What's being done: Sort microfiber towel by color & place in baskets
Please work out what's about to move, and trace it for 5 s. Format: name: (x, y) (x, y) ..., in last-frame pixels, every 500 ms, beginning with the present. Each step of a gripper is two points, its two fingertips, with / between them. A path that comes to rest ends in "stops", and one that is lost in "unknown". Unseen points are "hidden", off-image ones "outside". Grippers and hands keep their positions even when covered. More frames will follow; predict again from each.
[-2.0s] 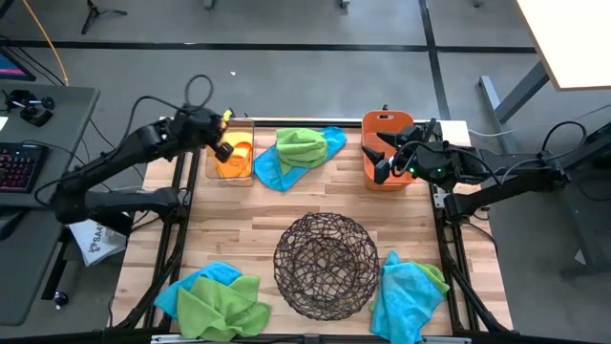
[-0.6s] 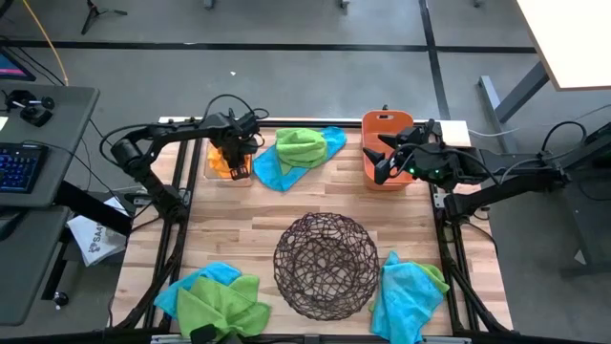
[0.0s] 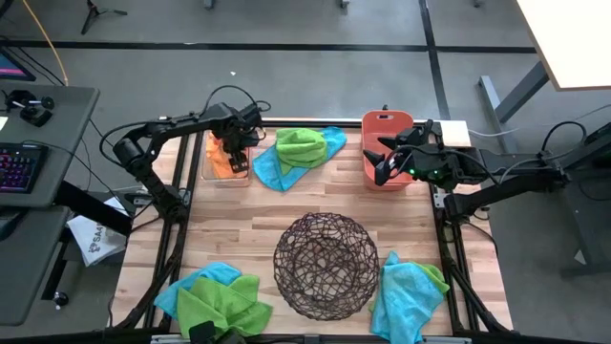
green towel: (301, 148) (301, 148) (301, 148) (301, 148) (301, 148) (301, 148) (301, 148) (302, 148) (300, 136) (340, 124) (387, 135)
robot's left gripper: (235, 153)/(239, 163) (237, 134)/(242, 144) (240, 127)/(247, 136) (247, 133)/(250, 144) (249, 155)/(250, 164) (249, 159)/(250, 166) (249, 160)/(250, 167) (249, 163)/(249, 171) (249, 165)/(249, 173) (249, 161)/(249, 168) (249, 155)/(250, 163)
robot's right gripper: (364, 151)/(378, 140) (363, 153)/(376, 141) (364, 154)/(377, 142) (357, 160)/(370, 149) (319, 157)/(328, 147) (309, 142)/(321, 142) (306, 140)/(321, 138) (310, 150)/(322, 147) (309, 136)/(309, 136) (381, 97)/(381, 97) (393, 132)/(393, 132)

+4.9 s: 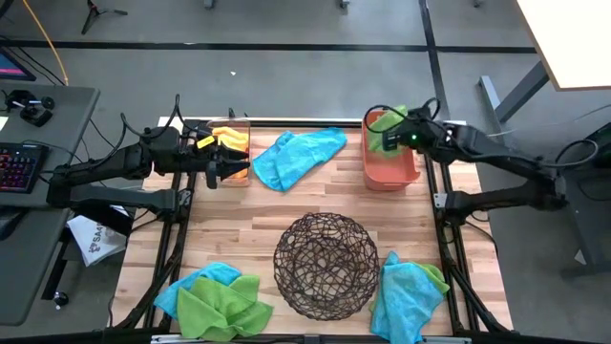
green towel: (388, 132) (384, 147) (395, 154) (389, 162) stops
robot's right gripper: (399, 127)/(399, 127) (400, 142)/(400, 142) (411, 141)/(416, 140) (392, 140)/(400, 139) (381, 186)/(387, 184) (410, 237)/(418, 230) (419, 242)/(428, 236) (419, 261)/(427, 255) (418, 262)/(426, 256) (424, 268)/(434, 262) (434, 270)/(444, 263)

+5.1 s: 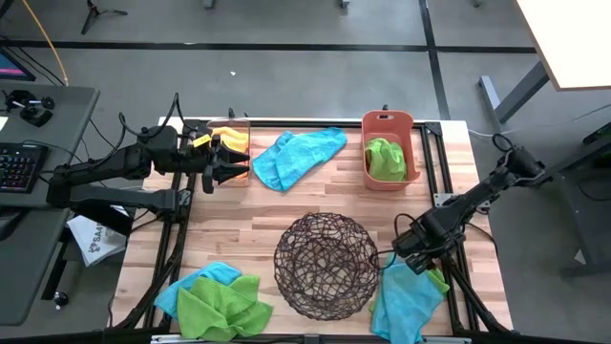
green towel: (411, 290) (412, 290) (413, 290) (420, 259) (393, 209) (386, 147) (386, 150) stops
blue towel: (405, 300) (405, 300) (406, 299) (413, 276) (389, 239) stops
robot's left gripper: (250, 158)/(249, 168) (250, 158)/(249, 167) (250, 158)/(249, 167) (250, 157)/(249, 166) (250, 156)/(249, 166) (242, 144)/(236, 155) (235, 134)/(226, 146) (232, 130)/(223, 140) (241, 145)/(234, 155) (205, 260)/(200, 273) (211, 317)/(207, 335)
robot's right gripper: (435, 270)/(445, 262) (430, 274)/(439, 267) (433, 272)/(433, 272) (434, 247)/(434, 247) (412, 219)/(412, 219) (419, 119)/(419, 119) (387, 136)/(387, 136) (392, 145)/(392, 145) (390, 134)/(405, 130) (388, 144)/(404, 142) (400, 164)/(417, 157)

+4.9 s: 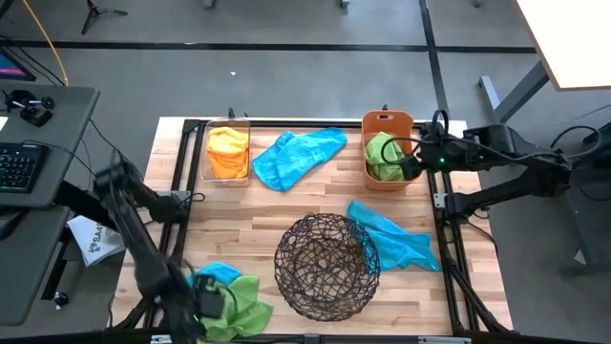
green towel: (221, 309) (224, 308) (253, 244) (309, 153) (376, 145) (376, 130) (384, 143) (388, 151) stops
robot's left gripper: (209, 314)/(205, 331) (224, 319)/(223, 334) (243, 231)/(243, 231) (317, 132)/(317, 132) (374, 88)/(374, 88) (397, 93)/(397, 93) (406, 111)/(407, 113) (404, 124)/(407, 134) (385, 129)/(386, 138) (376, 136)/(379, 147) (350, 115)/(353, 125)
robot's right gripper: (398, 162)/(416, 156) (402, 169)/(419, 159) (403, 162)/(420, 150) (406, 137)/(425, 132) (415, 106)/(431, 104) (407, 113)/(423, 109) (400, 117)/(415, 114) (394, 119)/(411, 115) (408, 118)/(427, 117) (414, 114)/(434, 113) (411, 137)/(430, 134)

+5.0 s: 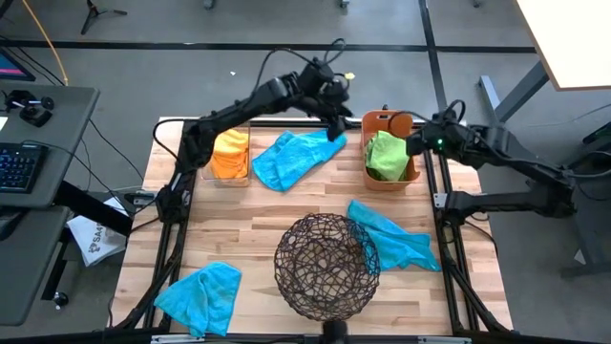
blue towel: (296, 158) (296, 158) (296, 158) (296, 158) (295, 159) (293, 163) (301, 172) (313, 161) (341, 195) (345, 253) (334, 289)
robot's left gripper: (353, 116)/(356, 126) (325, 133)/(328, 142) (284, 138)/(290, 147) (288, 149)/(293, 157) (289, 155)/(292, 164) (288, 164)/(288, 165) (295, 165)/(295, 165) (303, 149)/(303, 149) (332, 181)/(332, 181) (334, 252)/(334, 252) (327, 278)/(327, 278)
robot's right gripper: (411, 135)/(431, 132) (396, 155)/(411, 155) (386, 144)/(399, 144) (375, 147)/(388, 147) (369, 141)/(377, 143) (382, 147)/(385, 146) (399, 159)/(400, 153) (399, 156)/(402, 149) (396, 156)/(400, 150) (394, 160)/(400, 150) (389, 162)/(396, 153)

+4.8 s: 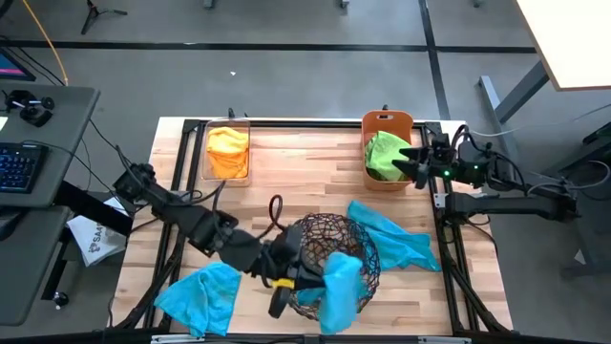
blue towel: (336, 290) (330, 286) (323, 281) (318, 275) stops
robot's left gripper: (329, 282)/(329, 282) (327, 274)/(327, 274) (322, 270)/(322, 270) (318, 268)/(318, 269) (315, 241)/(317, 251) (240, 255)/(243, 267) (205, 273)/(206, 286) (200, 282)/(199, 295) (201, 282)/(200, 295) (207, 279)/(205, 292) (208, 283)/(207, 293)
robot's right gripper: (392, 162)/(398, 152) (388, 161)/(395, 151) (391, 158)/(396, 149) (392, 155)/(396, 146) (392, 156)/(395, 147) (384, 158)/(388, 151) (371, 152)/(374, 150) (368, 154)/(372, 150) (368, 158)/(371, 153) stops

